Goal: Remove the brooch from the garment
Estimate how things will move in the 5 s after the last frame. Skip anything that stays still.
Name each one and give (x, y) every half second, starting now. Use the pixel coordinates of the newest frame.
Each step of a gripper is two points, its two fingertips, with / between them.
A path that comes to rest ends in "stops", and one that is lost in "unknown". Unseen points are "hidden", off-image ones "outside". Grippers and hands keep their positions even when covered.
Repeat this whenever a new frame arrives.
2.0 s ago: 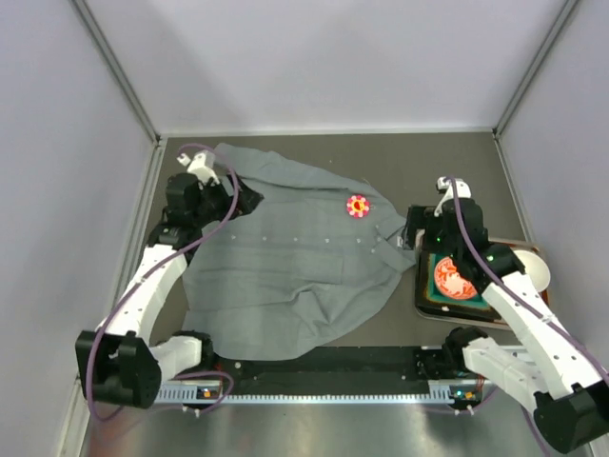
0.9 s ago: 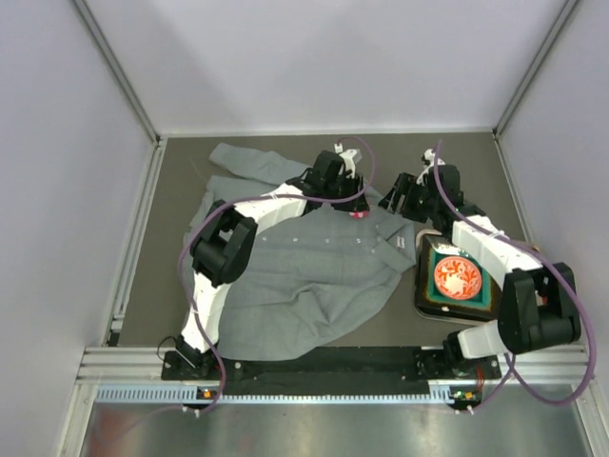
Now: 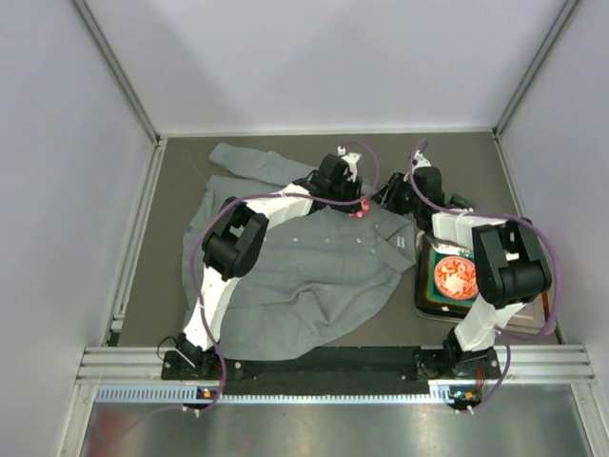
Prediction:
robot's left gripper: (352, 206)/(360, 209) (350, 205)/(359, 208) (346, 208)/(356, 210) (339, 207)/(356, 214) (337, 206)/(354, 214) (335, 201)/(356, 210) (334, 202)/(356, 211) (342, 209)/(357, 210) (336, 190)/(348, 186) (320, 193)/(330, 190) (300, 193)/(313, 190)
robot's right gripper: (373, 198)/(379, 200) (364, 206)/(369, 208) (362, 207)/(364, 208) (358, 204)/(362, 207) (355, 200)/(360, 203) (355, 195)/(360, 200) (356, 195)/(362, 201) (356, 201)/(368, 208) (367, 207)/(371, 208) (343, 202)/(360, 199) (344, 210)/(362, 205)

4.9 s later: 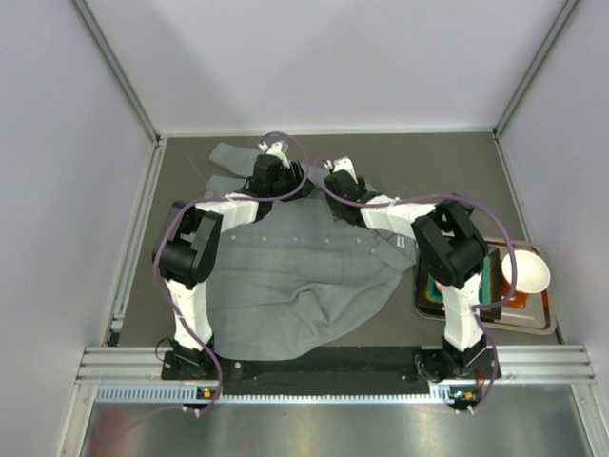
robot's left gripper: (302, 190)/(314, 187) (300, 194)/(312, 191) (305, 199)/(317, 196) (316, 202)/(328, 200) (319, 205)/(331, 203) (322, 206)/(334, 204) (326, 206)/(338, 204) (331, 206)/(342, 205) (332, 205)/(343, 204) (336, 206)/(347, 205) (337, 210)/(348, 209)
robot's right gripper: (342, 209)/(360, 203) (344, 206)/(360, 201) (350, 204)/(359, 202) (355, 203)/(362, 203) (358, 204)/(363, 205) (358, 205)/(364, 208) (363, 205)/(369, 209) (365, 206)/(370, 209) (358, 203)/(361, 204) (361, 201)/(365, 203) (363, 204)/(368, 206)

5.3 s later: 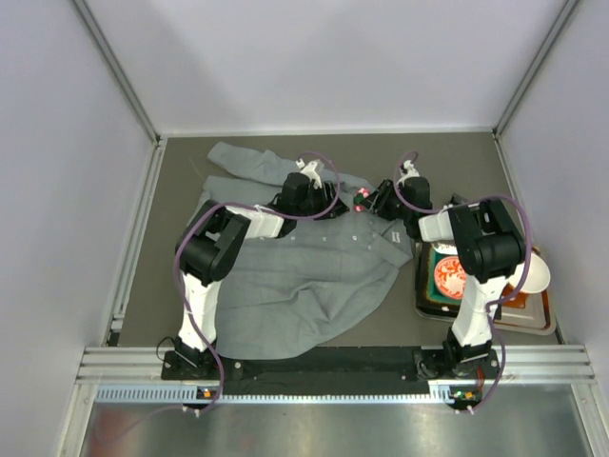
pink and yellow flower brooch: (362, 199) (362, 198) (362, 198) (361, 198) (359, 200) (355, 201) (353, 203) (351, 203) (348, 202) hidden hidden
robot's left gripper: (337, 210)/(348, 209) (347, 173)/(359, 172) (338, 190)/(350, 189) (341, 195)/(351, 194) (331, 201)/(342, 201) (345, 187)/(358, 188) (348, 196)/(356, 197) (342, 198)/(350, 198) (328, 202)/(346, 203) (329, 201)/(349, 203) (338, 201)/(348, 203)
robot's right gripper: (362, 202)/(370, 205) (361, 194)/(370, 197) (364, 193)/(366, 193) (360, 194)/(366, 195) (347, 190)/(354, 192) (363, 192)/(373, 197) (369, 198)/(376, 202) (359, 199)/(365, 203) (349, 195)/(355, 199) (344, 192)/(349, 197) (345, 189)/(350, 194)

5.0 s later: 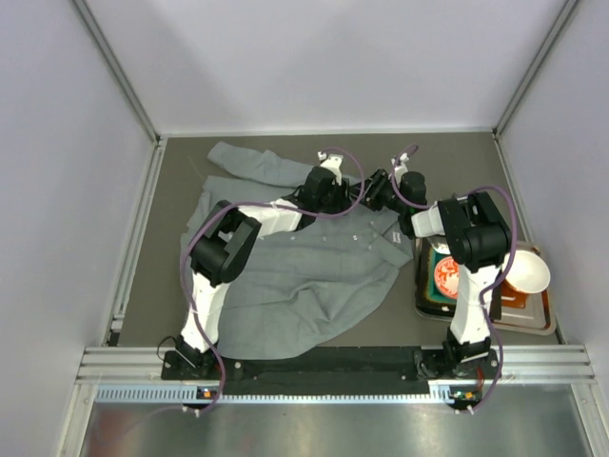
robot's left gripper: (337, 201)/(349, 203) (344, 196)/(348, 196) (349, 196)/(349, 196) (337, 201)/(356, 203) (330, 184)/(353, 181) (347, 185)/(365, 186) (342, 190)/(355, 190) (346, 193)/(353, 193) (351, 192)/(351, 192) stops
robot's right gripper: (345, 189)/(350, 194) (353, 194)/(359, 199) (358, 196)/(364, 202) (356, 192)/(362, 197) (378, 193)/(384, 199) (389, 189)/(395, 195) (392, 189)/(397, 194) (387, 192)/(392, 198) (376, 192)/(380, 196) (372, 194)/(376, 199) (371, 196)/(375, 200)

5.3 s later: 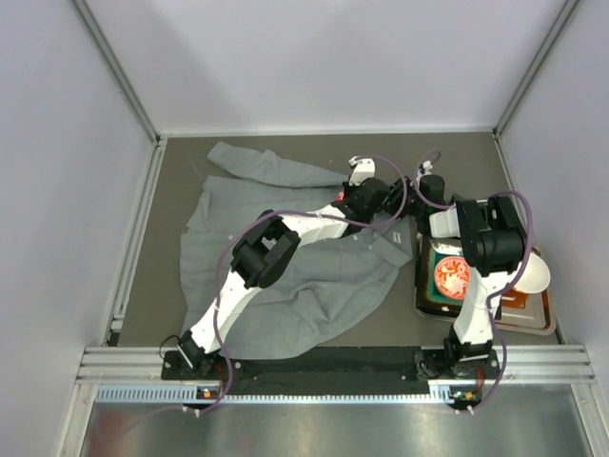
robot's left gripper: (351, 192)/(351, 192) (351, 191)/(351, 191) (351, 187)/(351, 187) (349, 187)/(349, 187) (345, 187)/(345, 187) (347, 191)/(349, 191) (347, 195)/(347, 195) (343, 199)/(343, 199) (343, 196)/(343, 196) (333, 205)/(348, 203) (330, 184)/(350, 179)
robot's right gripper: (371, 197)/(375, 201) (371, 197)/(375, 201) (368, 196)/(372, 201) (365, 195)/(371, 201) (360, 194)/(367, 200) (360, 194)/(366, 201) (359, 194)/(366, 201) (350, 194)/(361, 204) (346, 195)/(357, 205) (349, 191)/(360, 202) (368, 183)/(379, 195)

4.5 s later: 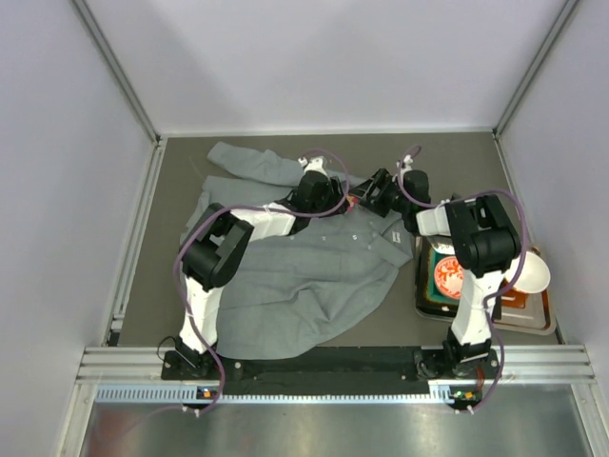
robot's left gripper: (331, 206)/(347, 203) (331, 184)/(350, 178) (333, 209)/(349, 209) (327, 207)/(336, 207) (329, 186)/(336, 184) stops
robot's right gripper: (349, 192)/(360, 202) (371, 183)/(382, 194) (373, 182)/(384, 192) (359, 197)/(367, 203) (351, 198)/(359, 202) (351, 199)/(358, 202) (354, 200)/(354, 200) (350, 200)/(353, 201) (350, 191)/(350, 191) (344, 195)/(351, 198) (348, 200)/(349, 200)

